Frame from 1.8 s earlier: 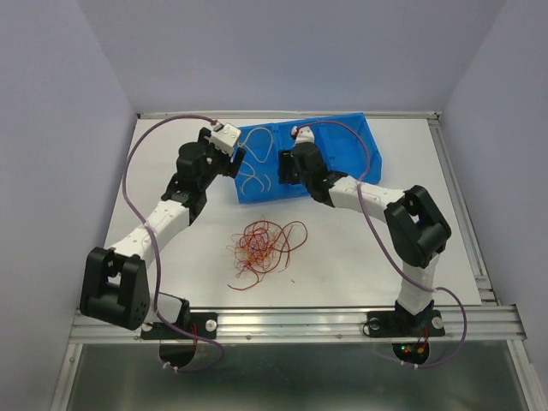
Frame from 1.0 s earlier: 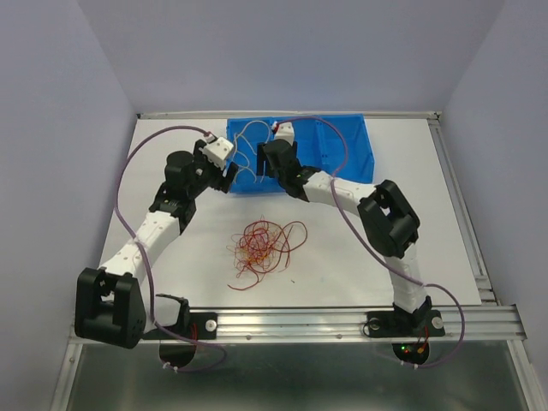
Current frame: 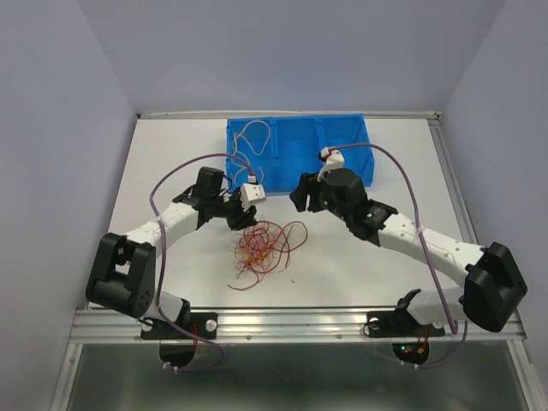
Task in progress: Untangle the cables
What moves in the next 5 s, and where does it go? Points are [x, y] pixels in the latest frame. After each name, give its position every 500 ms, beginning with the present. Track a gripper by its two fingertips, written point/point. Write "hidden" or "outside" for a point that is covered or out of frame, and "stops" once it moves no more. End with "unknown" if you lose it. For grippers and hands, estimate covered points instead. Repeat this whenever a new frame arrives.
thick red cable: [258, 251] [258, 251] [258, 251] [257, 244] [257, 227] [256, 222] [258, 230] [247, 204] [204, 111] [85, 164] [163, 155]
thin yellow cable: [254, 252] [254, 252] [254, 252] [255, 248] [256, 237] [258, 239] [258, 252] [258, 250] [257, 246] [255, 253] [254, 255]
tangle of thin red wires: [256, 247] [256, 247] [256, 247] [256, 242] [257, 232] [259, 235] [259, 249] [260, 248] [259, 242] [256, 251] [256, 251]
thin red wire: [256, 247] [256, 247] [256, 247] [256, 242] [257, 232] [259, 235] [259, 249] [260, 248] [259, 242] [256, 251] [256, 251]
robot's left gripper: [255, 215]/[258, 223] [255, 204]/[259, 219] [257, 217]/[259, 228] [264, 219]/[264, 219] [251, 181]/[251, 181] [250, 179]/[250, 179] [256, 186]/[256, 186] [252, 159]/[252, 159] [121, 14]/[121, 14] outside [121, 69]/[121, 69]
robot's right gripper: [290, 194]/[307, 190] [289, 195]/[305, 191] [289, 195]/[305, 192] [288, 195]/[304, 191] [273, 221]/[283, 210] [261, 227]/[270, 210] [252, 226]/[264, 199] [240, 225]/[243, 217] [246, 235]/[249, 228] [243, 253]/[252, 233] [245, 230]/[253, 199]

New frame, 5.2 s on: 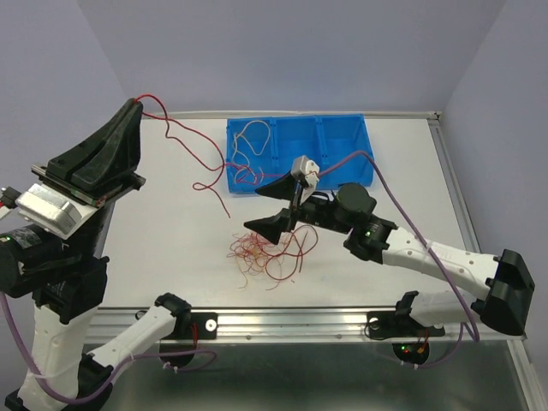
thick red cable: [205, 156] [216, 165] [227, 174] [238, 183] [249, 164] [260, 144] [271, 125] [297, 126] [302, 135] [303, 146] [300, 150]
robot's left gripper: [148, 94]/[148, 94] [215, 125]/[215, 125] [223, 141]/[223, 141] [229, 137]/[229, 137] [230, 108]/[230, 108] [249, 84]/[249, 84] [267, 84]/[267, 84] [274, 99]/[274, 99] [277, 103]/[277, 103] [293, 133]/[293, 133] [267, 132]/[288, 141]
robot's right gripper: [243, 221]/[254, 191] [243, 214]/[253, 180] [227, 214]/[235, 186] [224, 202]/[224, 201] [237, 174]/[237, 174] [265, 94]/[265, 94] [269, 74]/[269, 74] [298, 82]/[298, 82] [304, 102]/[304, 102] [304, 140]/[304, 140] [290, 141]/[290, 141]

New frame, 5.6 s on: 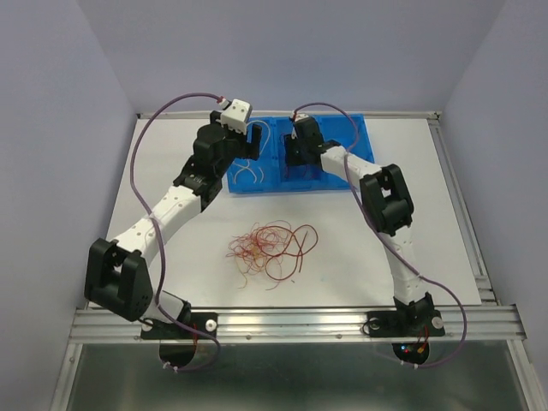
thick red cable: [289, 249] [289, 249] [289, 249] [289, 249] [289, 249] [287, 236] [288, 206] [283, 162] [279, 121] [287, 99] [298, 96]
thin yellow cable: [253, 255] [253, 255] [253, 255] [253, 255] [253, 255] [253, 252] [261, 240] [269, 228] stops
tangle of thin red wires: [256, 251] [256, 251] [256, 251] [256, 251] [256, 251] [257, 245] [267, 231] [276, 221] stops
thin red wire: [256, 251] [256, 251] [256, 251] [256, 251] [256, 251] [257, 245] [267, 231] [276, 221] stops
robot's left gripper: [235, 127]/[260, 136] [225, 143]/[250, 157] [236, 185]/[253, 205] [238, 188]/[254, 209] [239, 190]/[255, 210] [239, 190]/[255, 211] [248, 192]/[261, 216] [250, 197]/[262, 221] [245, 195]/[258, 219] [217, 177]/[239, 192] [209, 177]/[231, 190]
robot's right gripper: [287, 160]/[295, 159] [286, 134]/[305, 132] [278, 201]/[296, 193] [300, 227]/[319, 221] [306, 231]/[317, 227] [309, 228]/[309, 228] [307, 183]/[307, 183] [305, 112]/[305, 112] [313, 48]/[313, 48] [310, 36]/[310, 36] [327, 32]/[327, 32]

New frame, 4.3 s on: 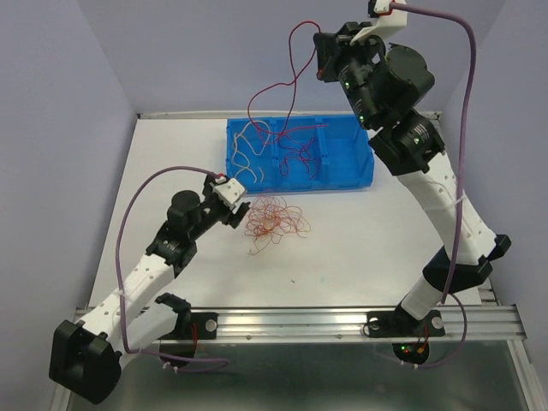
thick red cable: [286, 98] [288, 101] [314, 89] [296, 125] [292, 146] [291, 159] [294, 163] stops
robot's left gripper: [229, 183]/[249, 201] [209, 176]/[231, 189] [209, 177]/[232, 190] [210, 177]/[232, 190] [210, 177]/[232, 190] [210, 177]/[232, 190] [210, 177]/[232, 190] [211, 177]/[233, 191] [228, 187]/[244, 205] [232, 191]/[247, 210] [232, 191]/[247, 210]
robot's right gripper: [315, 32]/[315, 32] [314, 37]/[314, 37] [339, 30]/[339, 30] [311, 69]/[311, 69] [313, 101]/[313, 101] [306, 135]/[306, 135] [305, 144]/[310, 143] [297, 116]/[313, 115] [286, 186]/[303, 181] [298, 213]/[312, 209] [303, 223]/[303, 223]

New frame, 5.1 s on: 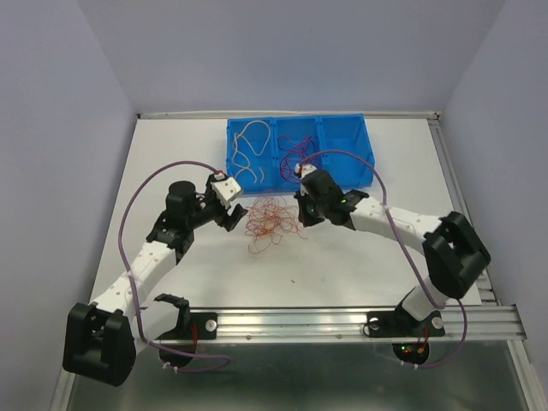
thin yellow cable: [271, 226] [273, 186] [269, 149] [266, 133] [293, 98] [307, 81] [280, 107] [255, 138] [253, 152] [248, 156] [249, 157]
tangle of thin red wires: [274, 221] [274, 229] [276, 238] [276, 237] [278, 235] stops
thin red wire: [274, 221] [275, 220] [279, 219] [276, 220] [273, 219] [271, 217] [254, 200] [241, 184] stops
robot's left gripper: [232, 191]/[247, 210] [235, 176]/[251, 199] [271, 182]/[279, 212] [296, 181]/[299, 192] [297, 199]/[299, 205] [296, 203]/[296, 203] [275, 142]/[275, 142] [260, 117]/[260, 117] [257, 117]/[257, 117] [243, 131]/[243, 131] [245, 133]/[245, 133]
robot's right gripper: [300, 218]/[300, 218] [285, 178]/[285, 178] [281, 144]/[281, 144] [276, 141]/[276, 141] [307, 48]/[307, 48] outside [323, 84]/[323, 84] [275, 156]/[275, 156] [266, 157]/[266, 157] [249, 149]/[266, 143] [262, 155]/[278, 148]

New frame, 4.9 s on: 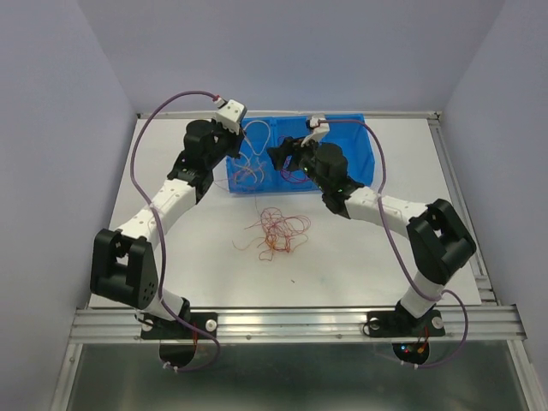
thin yellow cable: [249, 157] [249, 157] [249, 157] [249, 157] [250, 153] [251, 144] [253, 145] [254, 148] stops
thin red wire: [244, 182] [244, 182] [244, 182] [244, 183] [242, 192] [240, 215] [261, 202] [292, 161] [333, 104] [348, 98] [341, 116]
robot's left gripper: [245, 132]/[245, 132] [245, 133]/[245, 133] [244, 134]/[244, 134] [245, 135]/[245, 135] [246, 136]/[246, 136] [248, 120]/[248, 120] [247, 132]/[247, 132] [239, 139]/[239, 139] [230, 135]/[242, 141] [225, 134]/[241, 141] [227, 150]/[250, 164]
robot's right gripper: [266, 150]/[283, 145] [265, 183]/[276, 176] [246, 201]/[260, 186] [232, 185]/[248, 170] [233, 170]/[233, 170] [238, 204]/[238, 204] [262, 190]/[262, 190] [295, 152]/[295, 152] [339, 92]/[339, 92] [349, 92]/[349, 92] [343, 116]/[343, 116]

